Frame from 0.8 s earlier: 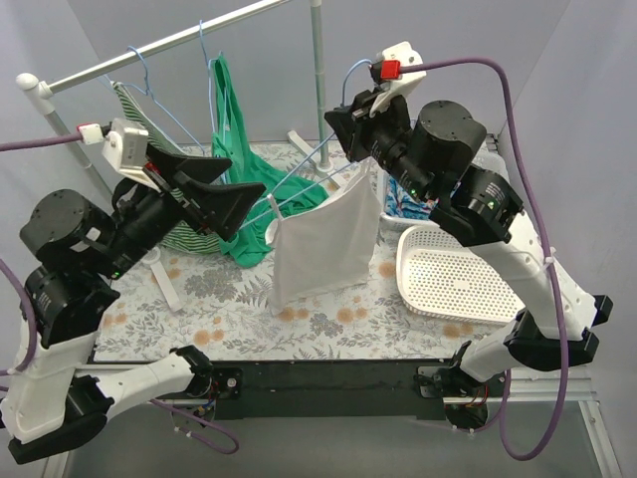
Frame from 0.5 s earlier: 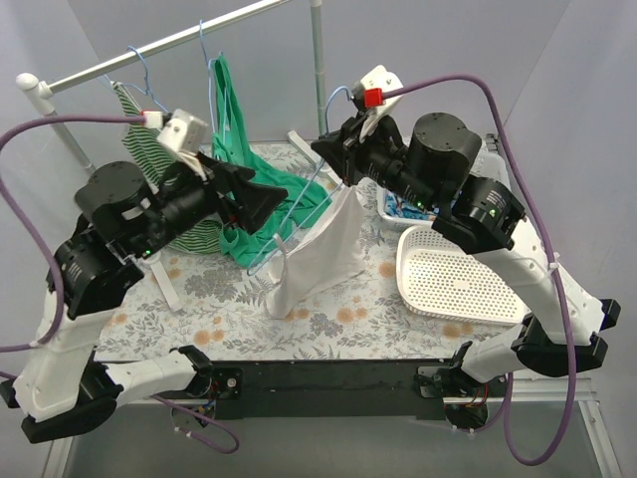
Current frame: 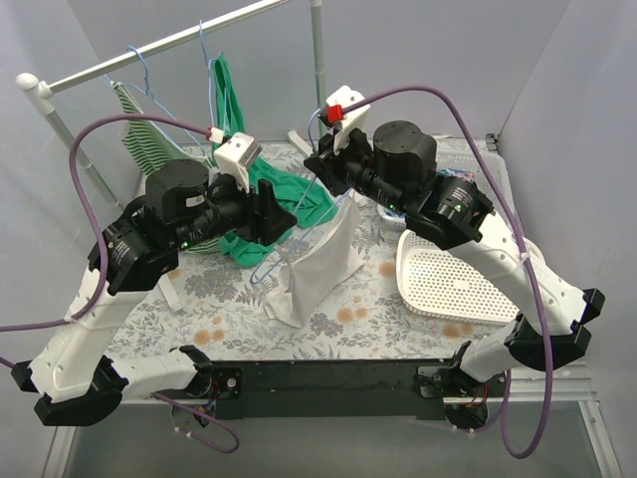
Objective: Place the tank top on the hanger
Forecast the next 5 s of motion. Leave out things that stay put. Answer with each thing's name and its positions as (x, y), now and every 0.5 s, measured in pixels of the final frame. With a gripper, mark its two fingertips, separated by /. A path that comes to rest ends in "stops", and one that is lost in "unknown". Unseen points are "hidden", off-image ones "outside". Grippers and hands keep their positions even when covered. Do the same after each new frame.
white tank top: (317, 265) (317, 266) (317, 267) (317, 267) (315, 259) (310, 243) (301, 222) (294, 194) (286, 179) (282, 178) (283, 183)
light blue wire hanger: (305, 209) (301, 210) (300, 212) (299, 210) (293, 193) (286, 167) (282, 134) (276, 100) (264, 80) (258, 78) (265, 84)
robot's left gripper: (278, 209)/(297, 219) (280, 229)/(289, 232) (284, 234)/(286, 235) (287, 233)/(289, 233) (282, 223)/(284, 224) (268, 199)/(271, 199) (276, 160)/(279, 160) (271, 124)/(274, 124) (253, 108)/(256, 108) (252, 104)/(255, 103) (261, 117)/(266, 116)
robot's right gripper: (308, 158)/(308, 158) (306, 158)/(306, 158) (300, 161)/(300, 161) (298, 162)/(303, 158) (297, 177)/(319, 159) (343, 182)/(375, 165) (330, 214)/(359, 200) (326, 228)/(353, 214) (325, 235)/(351, 220) (323, 239)/(348, 224) (324, 243)/(349, 227)

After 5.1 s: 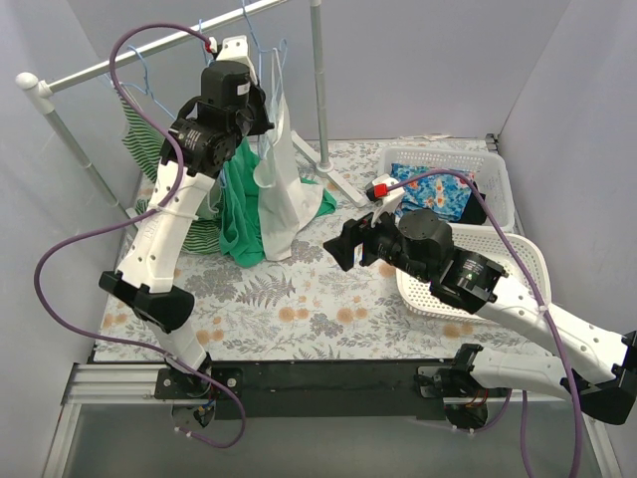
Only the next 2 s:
robot's left gripper: (261, 112)/(264, 112) (242, 115)/(272, 110) (254, 156)/(291, 161) (291, 273)/(322, 278) (291, 267)/(324, 269)
robot's right gripper: (324, 242)/(349, 227) (324, 243)/(349, 227) (334, 247)/(361, 233) (349, 258)/(379, 249) (355, 262)/(385, 255)

